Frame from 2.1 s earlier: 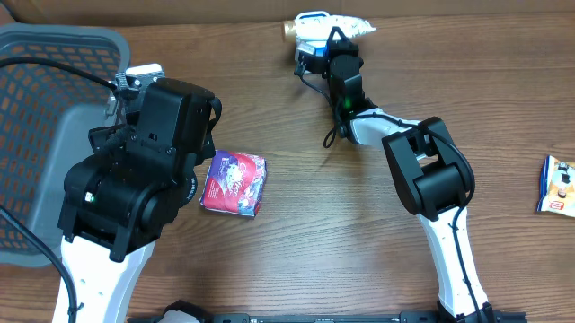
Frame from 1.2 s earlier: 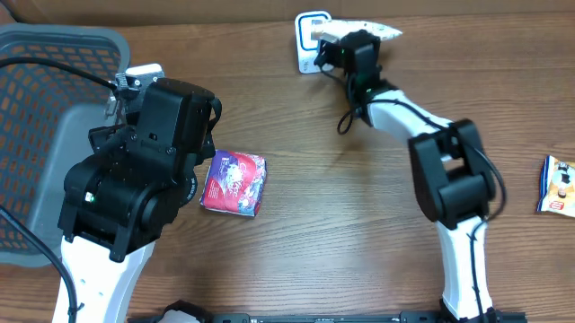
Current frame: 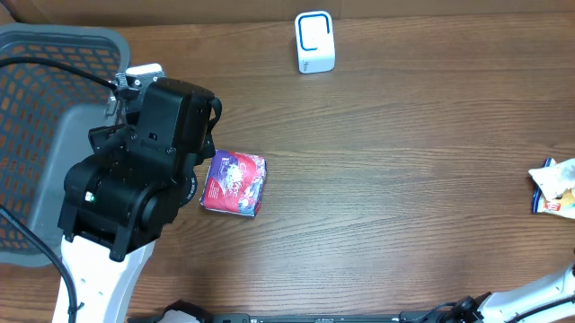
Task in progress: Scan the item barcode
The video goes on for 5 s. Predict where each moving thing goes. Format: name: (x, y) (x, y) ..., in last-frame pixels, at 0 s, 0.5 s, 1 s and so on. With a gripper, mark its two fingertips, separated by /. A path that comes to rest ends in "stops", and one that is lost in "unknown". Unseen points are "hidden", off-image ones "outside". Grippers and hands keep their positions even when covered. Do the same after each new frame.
purple and red packet: (234, 183) (234, 183) (234, 183) (234, 183) (232, 184) (239, 184) (288, 185) (376, 195) (398, 184) (386, 167) (385, 163)
robot's right gripper: outside (399, 99)/(424, 116) (259, 162)/(278, 151) (255, 161)/(272, 150) (248, 175)/(264, 165) (256, 173)/(257, 172) (322, 159)/(323, 159) (419, 178)/(420, 177) (408, 179)/(412, 177) (334, 199)/(340, 196) (346, 193)/(346, 193)

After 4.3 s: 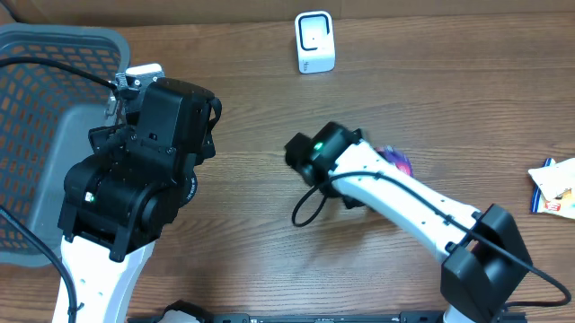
purple and red packet: (386, 169) (385, 165) (384, 161) (381, 158) (349, 164) (336, 167) (336, 167) (336, 167) (337, 158) stops
robot's right gripper: (386, 186)/(393, 182) (316, 211)/(323, 207) (387, 163)/(387, 163) (416, 137)/(416, 137) (375, 160)/(375, 160) (348, 163)/(384, 169) (368, 175)/(368, 175) (345, 214)/(345, 214) (375, 183)/(375, 183) (363, 167)/(395, 187) (359, 156)/(383, 177)

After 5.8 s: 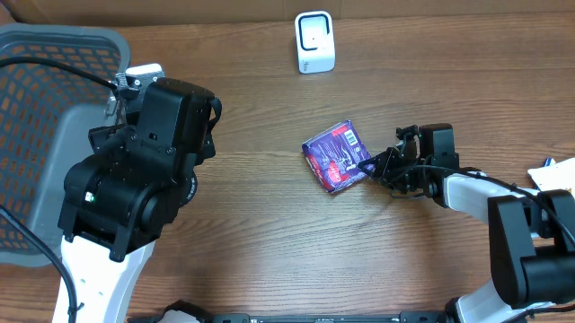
purple and red packet: (338, 156) (345, 155) (353, 153) (359, 149) (359, 147) (379, 106) (387, 56) (392, 7) (367, 10) (343, 13) (338, 17)
robot's right gripper: (362, 167)/(363, 168) (370, 167)/(371, 167) (389, 169)/(390, 169) (394, 153)/(395, 153) (394, 153)/(395, 153) (412, 118)/(413, 118) (401, 33)/(402, 33) (387, 20)/(387, 19) (359, 1)/(359, 1) (345, 25)/(346, 24) (335, 33)/(335, 32)

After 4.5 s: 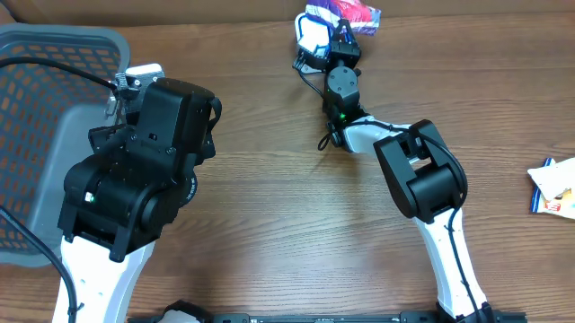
purple and red packet: (343, 13) (338, 17) (333, 20) (340, 21) (376, 11) (411, 2) (484, 77) (543, 137) stops
robot's left gripper: (118, 135)/(184, 121) (118, 135)/(184, 121) (118, 135)/(184, 121) (118, 135)/(184, 121) (118, 135)/(184, 121) (118, 135)/(184, 121) (118, 134)/(184, 121) (120, 127)/(185, 113) (79, 11)/outside outside outside/(74, 107)
robot's right gripper: (345, 25)/(346, 24) (335, 33)/(335, 32) (326, 43)/(326, 43) (327, 39)/(327, 39) (324, 41)/(324, 41) outside (549, 119)/(552, 120) outside outside outside (513, 68)/outside

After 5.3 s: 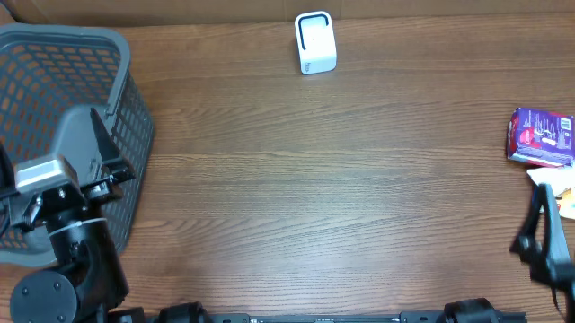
robot's left gripper: outside/(87, 113) outside/(95, 183) (40, 235)/(131, 223) (41, 236)/(138, 222) (51, 228)/(145, 217) (52, 228)/(146, 217) (93, 209)/(167, 207) (143, 177)/(201, 178) (169, 187)/(218, 190) stops
robot's right gripper: (542, 178)/outside (551, 244)/outside (526, 219)/outside (451, 176)/(508, 166) (433, 175)/(482, 172) (428, 180)/(472, 181) stops

